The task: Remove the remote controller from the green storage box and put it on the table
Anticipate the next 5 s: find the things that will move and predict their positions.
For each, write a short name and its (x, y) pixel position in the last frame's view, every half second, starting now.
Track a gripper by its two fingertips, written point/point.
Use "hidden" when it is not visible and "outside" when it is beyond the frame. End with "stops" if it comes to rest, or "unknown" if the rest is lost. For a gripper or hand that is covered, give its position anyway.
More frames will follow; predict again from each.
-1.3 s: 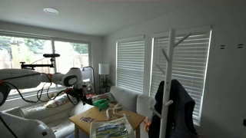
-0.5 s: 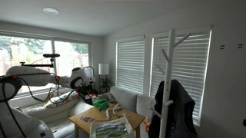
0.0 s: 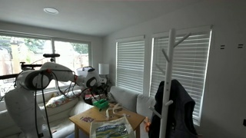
gripper: (107, 96)/(102, 93) (108, 96)/(103, 93) (109, 97)/(105, 94) (109, 99)/(105, 96) (109, 99)/(105, 96) (111, 99)/(107, 97) (110, 98)/(106, 96) (110, 98)/(106, 95) (109, 99)/(105, 96) (109, 101)/(105, 98) (109, 100)/(105, 98)

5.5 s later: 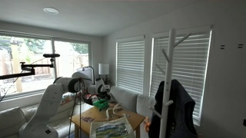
black remote controller: (102, 102) (102, 102) (102, 101) (103, 101) (103, 100) (104, 96) (104, 94) (98, 100) (94, 108) (93, 112) (91, 115)
gripper: (110, 100)/(105, 97) (110, 100)/(106, 98) (109, 100)/(106, 98) (109, 100)/(107, 99) (109, 97)/(107, 96) (110, 92)/(107, 91) (112, 90)/(110, 89) (106, 98)/(105, 97) (101, 110)/(102, 108) (101, 112)/(101, 109) (100, 115)/(99, 113)

